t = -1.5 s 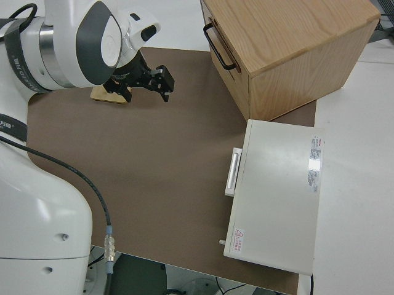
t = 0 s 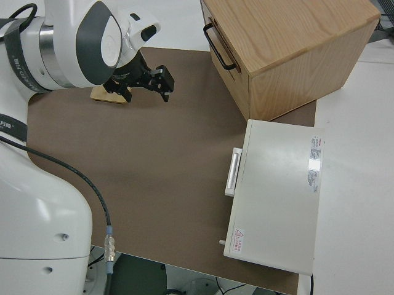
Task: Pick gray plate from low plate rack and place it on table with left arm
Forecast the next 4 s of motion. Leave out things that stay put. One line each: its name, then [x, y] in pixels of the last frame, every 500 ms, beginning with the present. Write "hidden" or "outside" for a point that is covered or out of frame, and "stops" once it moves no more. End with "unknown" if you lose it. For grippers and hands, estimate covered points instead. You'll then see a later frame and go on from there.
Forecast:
gray plate: hidden hidden hidden hidden hidden hidden [14, 151] [19, 151] [25, 152]

